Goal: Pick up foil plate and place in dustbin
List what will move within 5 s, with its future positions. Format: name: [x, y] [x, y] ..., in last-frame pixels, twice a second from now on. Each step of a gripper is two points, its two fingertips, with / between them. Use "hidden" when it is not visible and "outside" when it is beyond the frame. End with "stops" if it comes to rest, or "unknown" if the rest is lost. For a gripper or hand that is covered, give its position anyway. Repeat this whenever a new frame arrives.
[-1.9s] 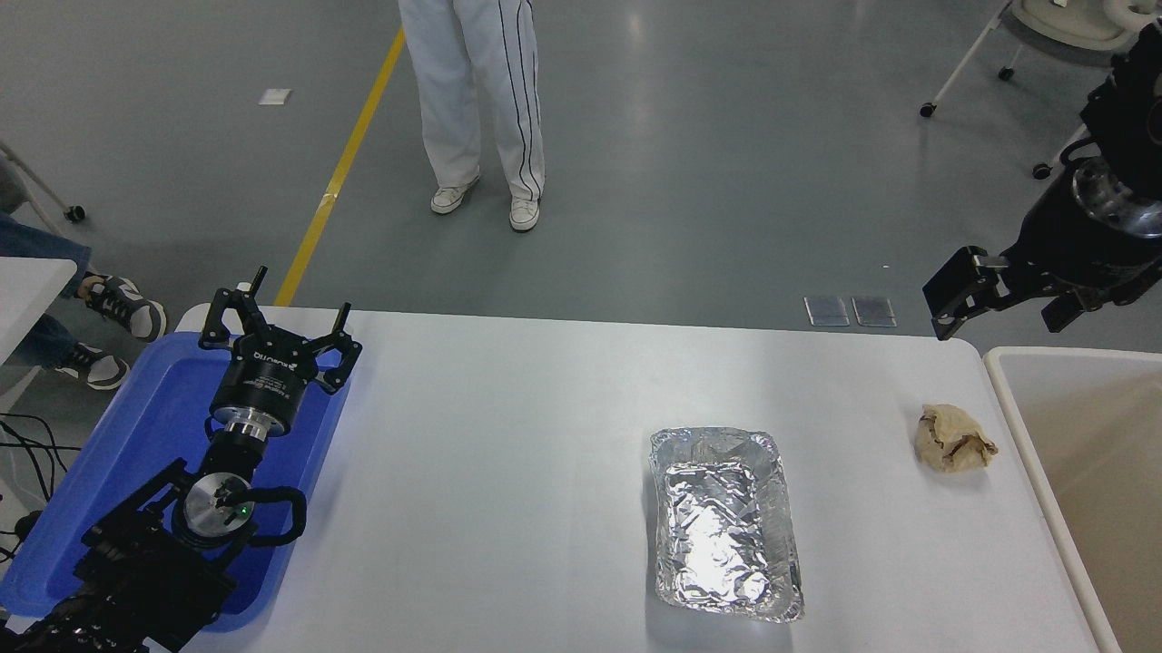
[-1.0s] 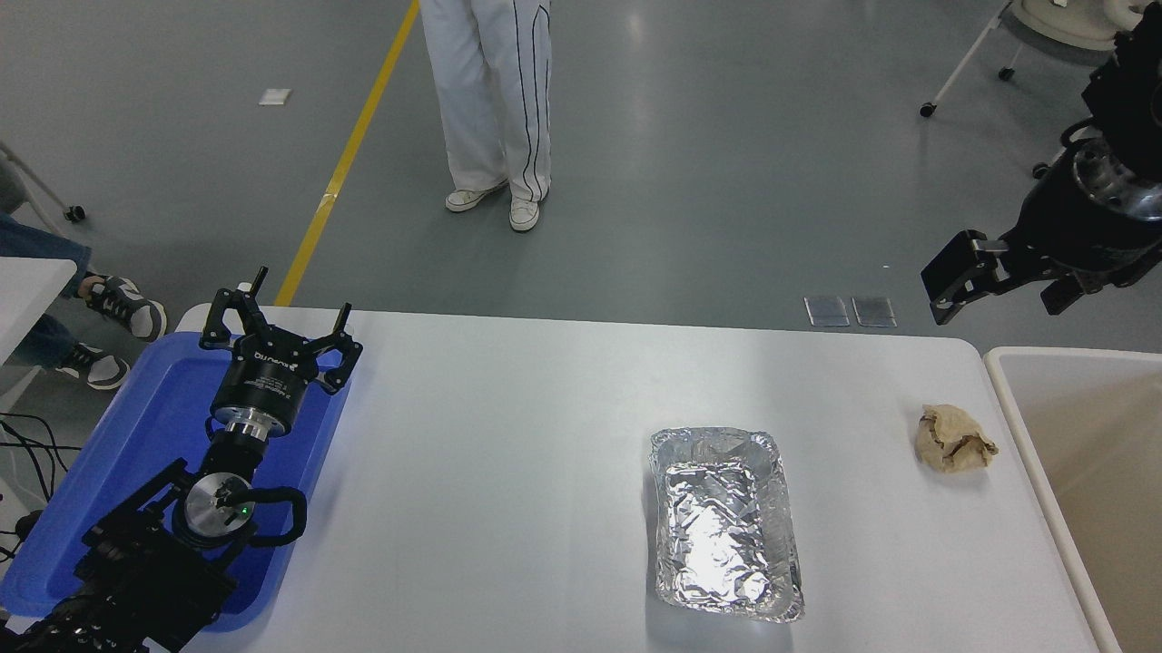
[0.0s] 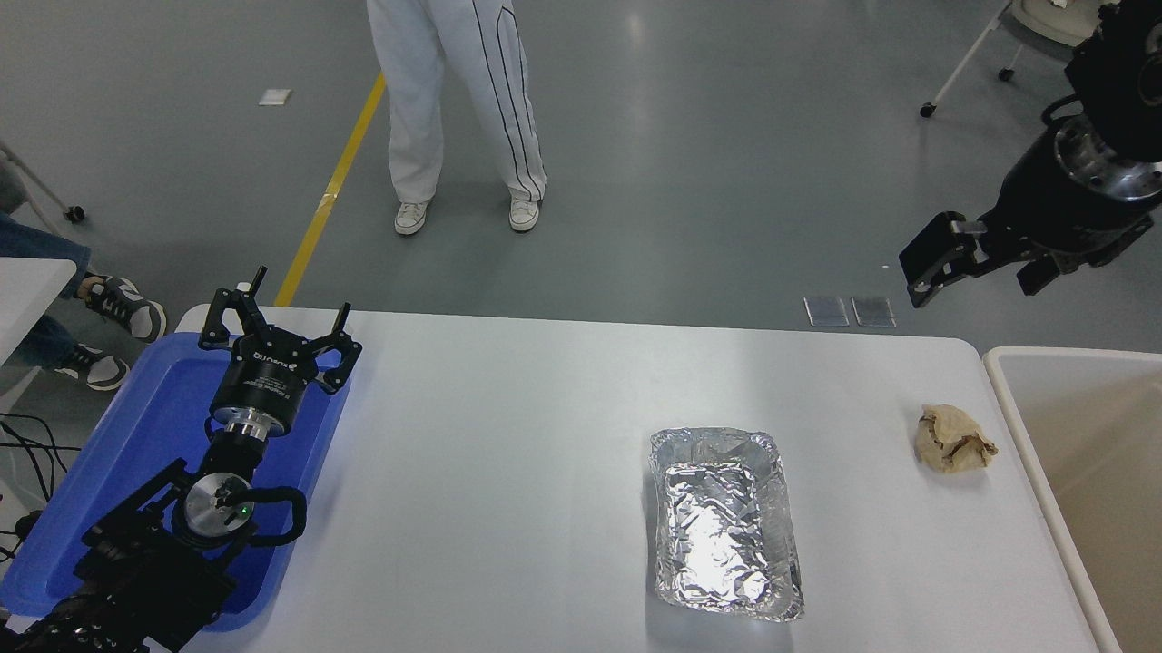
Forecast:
silver foil tray: [724, 522] [724, 522] [724, 522] [724, 522] [724, 522] [724, 522] [724, 522] [719, 524] [723, 517] [780, 484] [832, 402]
robot's right gripper: [929, 295]/[1033, 283] [886, 361]/[980, 352] [854, 438]/[941, 437] [818, 463]/[894, 462] [773, 511]/[842, 509] [755, 516]/[818, 517] [761, 516]/[810, 518] [781, 542]/[781, 542] [765, 552]/[765, 552] [835, 518]/[835, 518] [917, 413]/[917, 413]

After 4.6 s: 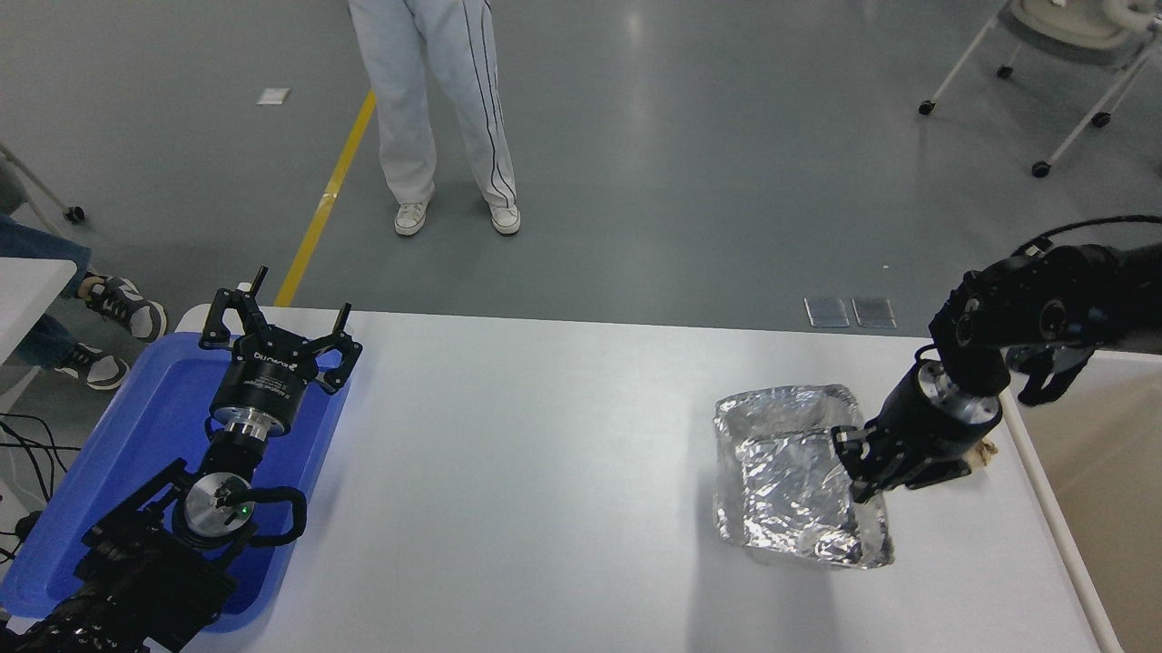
silver foil tray: [799, 475] [840, 385] [871, 330] [915, 310] [1008, 327] [1115, 363] [1160, 390] [1160, 422] [1160, 465] stops
robot's right gripper: [860, 503]/[860, 503] [921, 395]/[921, 395] [950, 349]/[950, 349] [980, 313]/[980, 313] [1088, 341]/[1088, 341] outside outside outside outside outside outside

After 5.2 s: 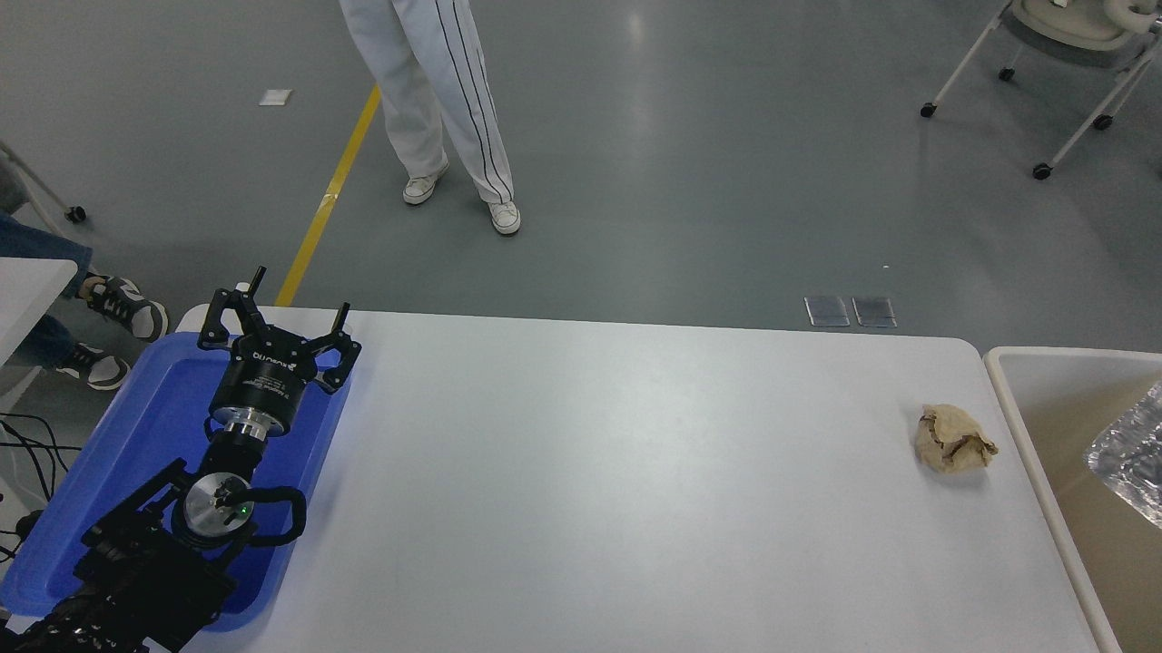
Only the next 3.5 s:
silver foil tray: [1160, 463] [1148, 563] hidden hidden hidden hidden hidden hidden
robot's right gripper: outside outside outside outside [1110, 461]/outside [1031, 463]/[1127, 498] [945, 420]/[1040, 438] [910, 345]/[1007, 353]

